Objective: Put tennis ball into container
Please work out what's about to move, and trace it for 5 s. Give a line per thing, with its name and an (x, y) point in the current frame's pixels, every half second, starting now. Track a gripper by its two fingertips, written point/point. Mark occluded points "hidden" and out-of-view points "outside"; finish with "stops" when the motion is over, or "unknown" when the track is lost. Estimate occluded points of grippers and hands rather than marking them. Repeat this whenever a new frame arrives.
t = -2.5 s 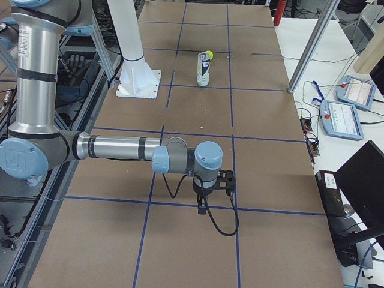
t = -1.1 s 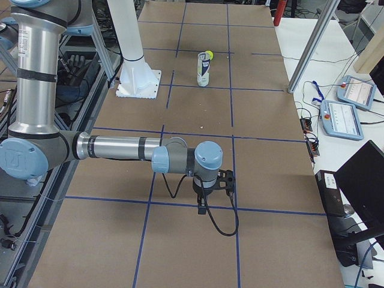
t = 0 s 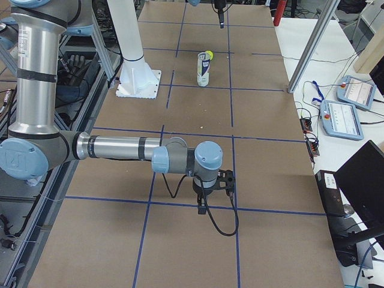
yellow tennis ball: (208, 56) (208, 56) (208, 56) (208, 56) (208, 56) (209, 47) (209, 37) (208, 31) (206, 30) (206, 36) (205, 43)
right gripper: (222, 28)/(221, 25) (218, 41)/(217, 37) (214, 53)/(213, 49) (211, 56)/(211, 52) (209, 59)/(208, 54) (209, 52)/(208, 46) (210, 42)/(209, 36) (209, 36)/(207, 30) (208, 36)/(205, 30) (208, 43)/(204, 37) (208, 49)/(203, 43)

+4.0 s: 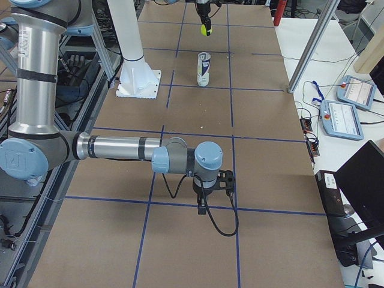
yellow tennis ball: (206, 29) (206, 36) (205, 42) (204, 49) (204, 59) stops
right gripper: (208, 35)/(205, 29) (208, 42)/(204, 36) (208, 49)/(203, 43) (208, 54)/(203, 48) (208, 54)/(203, 47) (207, 51)/(202, 45) (215, 32)/(213, 26) outside outside outside outside

